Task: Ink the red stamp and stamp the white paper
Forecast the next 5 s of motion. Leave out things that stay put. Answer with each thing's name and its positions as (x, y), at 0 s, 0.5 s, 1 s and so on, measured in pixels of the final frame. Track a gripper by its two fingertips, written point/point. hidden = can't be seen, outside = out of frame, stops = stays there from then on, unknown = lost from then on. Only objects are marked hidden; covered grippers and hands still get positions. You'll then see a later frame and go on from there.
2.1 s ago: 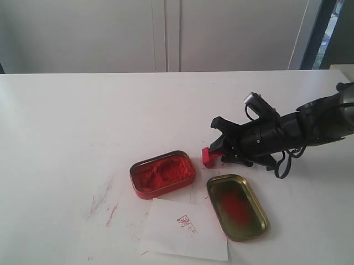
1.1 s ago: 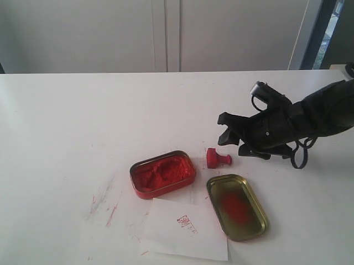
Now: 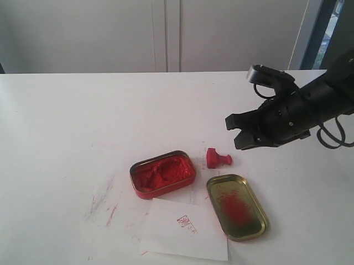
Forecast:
robot's right gripper: (231, 148)/(234, 149) (248, 146)/(248, 146) (255, 143)/(255, 143) (265, 137)/(265, 137) (310, 126)/(310, 126) (311, 127)/(311, 127) (320, 124)/(320, 124) (321, 125)/(321, 125) (346, 124)/(346, 124) outside outside

